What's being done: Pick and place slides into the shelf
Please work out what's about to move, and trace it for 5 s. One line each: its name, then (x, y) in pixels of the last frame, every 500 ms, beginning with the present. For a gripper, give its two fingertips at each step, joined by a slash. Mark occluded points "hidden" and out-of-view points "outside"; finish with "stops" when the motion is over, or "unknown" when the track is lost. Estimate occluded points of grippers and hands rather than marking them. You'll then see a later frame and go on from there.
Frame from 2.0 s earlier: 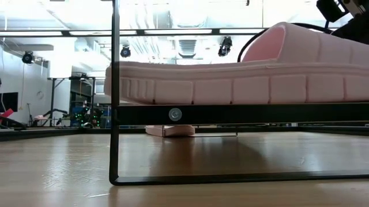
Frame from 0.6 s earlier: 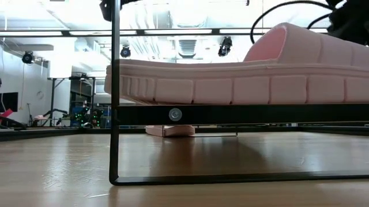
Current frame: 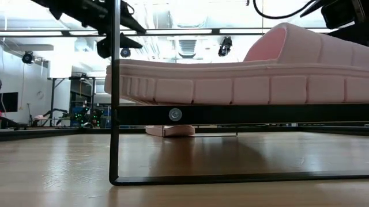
pink slide sandal: (170, 124) (170, 124) (170, 124) (170, 124) (170, 124) (170, 124) (170, 123) (170, 123) (170, 121) (170, 118) (170, 102)
robot's left gripper: (141, 46)/(145, 33) (146, 64)/(150, 52) (155, 86)/(159, 75) (155, 106)/(160, 95) (156, 111)/(162, 101) (158, 114)/(164, 104) (159, 116)/(165, 106) (161, 118)/(167, 107) (162, 115)/(165, 110) (164, 113)/(164, 113) (170, 103)/(170, 103)
robot's right gripper: (302, 19)/(310, 40) (301, 16)/(309, 37) (300, 6)/(307, 28) (299, 7)/(307, 29) (294, 9)/(302, 30) stops

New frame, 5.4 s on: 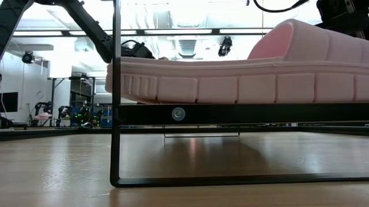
pink slide sandal: (170, 90) hidden hidden (173, 65) (175, 45) (178, 30) (177, 16) (175, 10) (187, 16) (190, 19) (193, 21)
robot's left gripper: (174, 95)/(174, 95) (174, 86)/(174, 86) (171, 64)/(171, 64) (170, 48)/(170, 48) (171, 27)/(171, 27) (176, 12)/(176, 12) outside outside outside outside outside
robot's right gripper: (292, 10)/(300, 31) (292, 11)/(300, 31) (294, 17)/(301, 37) (301, 24)/(309, 42) (310, 32)/(317, 47) (318, 44)/(318, 45) (320, 44)/(320, 44) (317, 34)/(317, 34) stops

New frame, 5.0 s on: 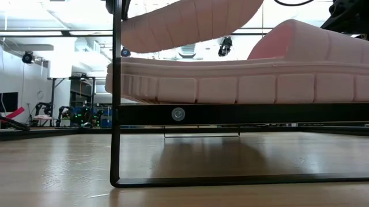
pink slide sandal: (193, 21) (201, 28) (203, 28) (222, 36) (231, 48) (239, 60) (244, 69) (246, 76) (246, 82) hidden hidden
robot's left gripper: outside outside outside (212, 4)/(212, 4) (214, 19)/(214, 19) (218, 22)/(218, 22) (230, 40)/(230, 40) (227, 46)/(227, 46) (229, 57)/(229, 57) (228, 63)/(228, 63) (235, 75)/(235, 75)

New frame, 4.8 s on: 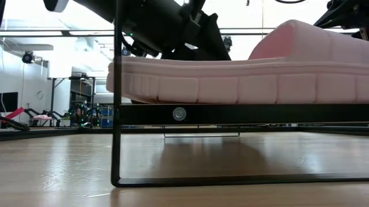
pink slide sandal: (259, 71) (273, 70) stops
black metal shoe rack: (242, 109) (254, 110) stops
robot's left gripper: (230, 72)/(230, 72) (237, 72)/(237, 72) (237, 73)/(238, 70) (233, 74)/(239, 58) (217, 65)/(226, 50) outside outside outside outside outside outside
robot's right gripper: (314, 29)/(314, 29) (314, 29)/(314, 29) (314, 29)/(314, 29) (314, 28)/(314, 28) (315, 27)/(315, 27) (309, 18)/(309, 18) outside outside outside outside outside

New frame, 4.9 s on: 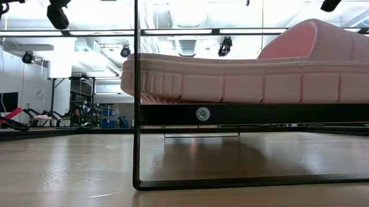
robot's left gripper: outside outside outside outside outside outside outside (80, 9)/outside (78, 30)/(69, 19) (71, 50)/(61, 40) (65, 58)/(54, 48)
robot's right gripper: outside outside outside outside outside outside outside outside outside outside (351, 10)/(351, 10)

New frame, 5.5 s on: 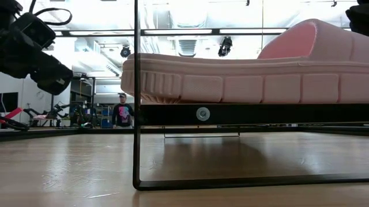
robot's left gripper: (65, 79)/(54, 71) (87, 60)/(81, 55) stops

